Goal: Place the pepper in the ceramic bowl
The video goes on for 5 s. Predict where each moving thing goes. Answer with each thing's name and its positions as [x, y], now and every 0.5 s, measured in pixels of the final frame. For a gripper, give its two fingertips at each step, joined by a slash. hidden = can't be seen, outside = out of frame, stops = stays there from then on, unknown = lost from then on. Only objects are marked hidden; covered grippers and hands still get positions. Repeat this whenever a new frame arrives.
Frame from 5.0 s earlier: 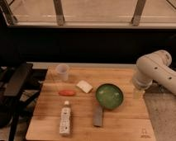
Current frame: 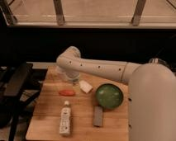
robot's right gripper: [79, 95]/[74, 83] [77, 96]/[73, 84] [76, 97]/[71, 85] [78, 97]/[73, 84] [75, 95]/[70, 83] [74, 94]/[70, 83] [73, 95]/[69, 84] [73, 95]/[68, 84] [72, 96]/[68, 85] [71, 95]/[67, 86] [71, 95]/[67, 85]

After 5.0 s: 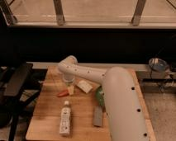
red pepper: [65, 93] [69, 92] [72, 91] [76, 90] [80, 89] [84, 88] [88, 88] [92, 87] [96, 86] [100, 85] [104, 84]
robot's right gripper: [71, 95]/[67, 85] [70, 93]/[67, 86] [70, 92]/[67, 86] [71, 86]/[70, 84] [75, 81]/[75, 80] [84, 79]/[83, 79] [90, 79]/[90, 78] [96, 80]/[96, 79] [104, 82]/[104, 81] [108, 84]/[108, 83] [110, 88]/[109, 84]

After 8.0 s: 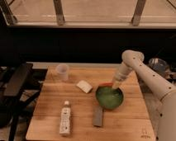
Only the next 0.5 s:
red pepper: [107, 84] [105, 89]
robot's right gripper: [113, 90]/[111, 84] [114, 95]/[109, 81]

